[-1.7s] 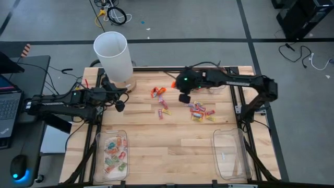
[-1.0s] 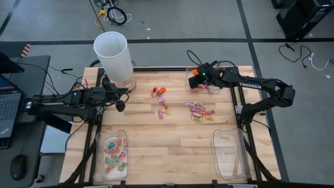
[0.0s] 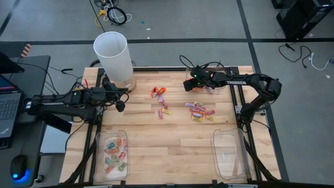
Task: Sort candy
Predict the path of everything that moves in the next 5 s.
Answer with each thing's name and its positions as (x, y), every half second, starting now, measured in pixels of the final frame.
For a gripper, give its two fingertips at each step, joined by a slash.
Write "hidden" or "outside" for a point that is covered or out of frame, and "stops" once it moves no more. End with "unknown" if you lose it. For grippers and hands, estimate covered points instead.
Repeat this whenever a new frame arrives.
robot's left gripper: (128, 89)/(128, 89) (128, 89)/(128, 89) (129, 89)/(129, 89) (130, 90)/(130, 90) (130, 90)/(130, 90) (130, 90)/(130, 90) (131, 91)/(131, 91) (134, 92)/(134, 92) (144, 94)/(144, 94) (158, 98)/(158, 98) (165, 96)/(165, 96)
robot's right gripper: (190, 82)/(193, 81) (187, 78)/(191, 76) (171, 85)/(173, 82) (160, 87)/(162, 83) (157, 93)/(158, 89) (157, 94)/(160, 89) (157, 93)/(160, 89) (158, 94)/(161, 90) (165, 93)/(167, 90) (181, 101)/(182, 97) (185, 101)/(186, 97)

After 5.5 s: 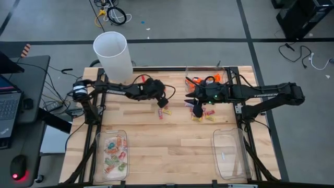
orange wrapped candy: hidden hidden hidden hidden hidden hidden (165, 93) (171, 96) (178, 98) (181, 98) (182, 98)
robot's left gripper: (163, 91)/(163, 91) (162, 90)/(163, 92) (161, 89)/(163, 91) (160, 91)/(162, 94) (159, 91)/(161, 94) (159, 93)/(161, 95) (162, 95)/(162, 95) (168, 98)/(168, 99) (176, 99)/(176, 99) (178, 98)/(178, 99) (180, 99)/(180, 99)

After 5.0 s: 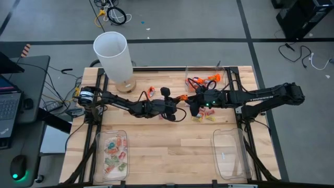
orange wrapped candy: (182, 98) (182, 98) (182, 97) (186, 91) (198, 79) (204, 80) (211, 79) (212, 79) (212, 80) hidden hidden
robot's left gripper: (180, 99)/(180, 99) (180, 98)/(180, 99) (178, 96)/(179, 98) (170, 90)/(172, 95) (171, 93)/(173, 97) (171, 94)/(173, 98) (171, 94)/(173, 98) (171, 94)/(173, 98) (171, 94)/(172, 99) (161, 96)/(163, 101) (151, 101)/(152, 106)
robot's right gripper: (185, 101)/(187, 98) (186, 99)/(186, 99) (186, 99)/(186, 99) (189, 94)/(189, 94) (202, 78)/(202, 78) (209, 80)/(209, 80) (212, 85)/(212, 85) (214, 87)/(215, 87) (214, 85)/(217, 84) (207, 79)/(209, 78) (198, 96)/(199, 93)

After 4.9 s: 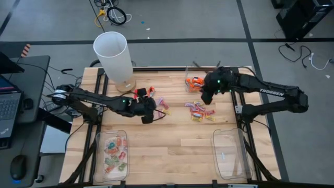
orange and silver wrapped candy: (197, 115) hidden hidden hidden hidden hidden hidden (175, 122) (170, 120) (169, 119) (170, 107)
robot's left gripper: (152, 100)/(153, 105) (151, 101)/(152, 106) (151, 101)/(152, 106) (151, 101)/(152, 106) (151, 101)/(152, 106) (152, 101)/(153, 106) (162, 106)/(162, 112) (168, 116)/(166, 122) (171, 116)/(170, 122) (170, 119)/(170, 119) (169, 106)/(169, 106)
robot's right gripper: (199, 91)/(201, 89) (194, 114)/(194, 111) (200, 120)/(201, 116) (198, 117)/(199, 114) (198, 118)/(198, 115) (197, 117)/(197, 116) (182, 121)/(182, 121) (174, 124)/(174, 124) (171, 121)/(171, 121) (172, 122)/(172, 121) (180, 113)/(181, 109)

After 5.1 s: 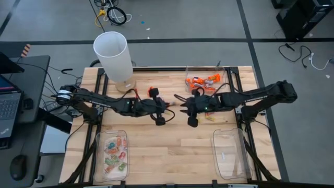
orange and silver wrapped candy: (170, 104) (172, 103) (172, 102) (171, 101) (171, 101) (171, 101) (172, 102) (170, 103) (170, 105) (172, 102) (182, 90)
robot's left gripper: (170, 104)/(170, 104) (171, 102)/(171, 102) (168, 101)/(168, 101) (167, 102)/(167, 102) (166, 102)/(166, 103) (166, 101)/(166, 101) (166, 102)/(166, 102) (166, 103)/(166, 103) (167, 105)/(167, 105) (167, 105)/(167, 108) (166, 106)/(167, 111)
robot's right gripper: (180, 111)/(181, 107) (180, 108)/(181, 104) (176, 105)/(177, 101) (176, 103)/(176, 102) (177, 102)/(177, 102) (177, 105)/(178, 103) (175, 105)/(177, 99) (175, 104)/(175, 104) (176, 107)/(176, 107) (177, 106)/(177, 106) (190, 88)/(190, 88)

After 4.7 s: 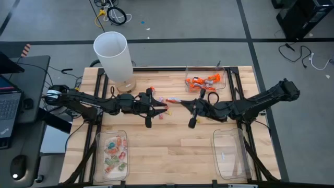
orange and silver wrapped candy: (174, 100) (187, 83) (198, 74) (202, 78) (201, 81) stops
robot's left gripper: (167, 105)/(167, 110) (166, 107)/(166, 112) (166, 108)/(166, 113) (166, 108)/(166, 113) (166, 109)/(166, 114) (165, 104)/(165, 109) (158, 94)/(160, 98) (154, 91)/(157, 94) (152, 91)/(155, 94) stops
robot's right gripper: (180, 102)/(180, 102) (196, 79)/(196, 79) (203, 74)/(203, 74) (205, 78)/(205, 78) (204, 82)/(205, 81) (208, 81)/(210, 80) (208, 75)/(210, 74) (203, 79)/(204, 77) (201, 81)/(202, 79) (199, 81)/(201, 79) (198, 82)/(199, 81)

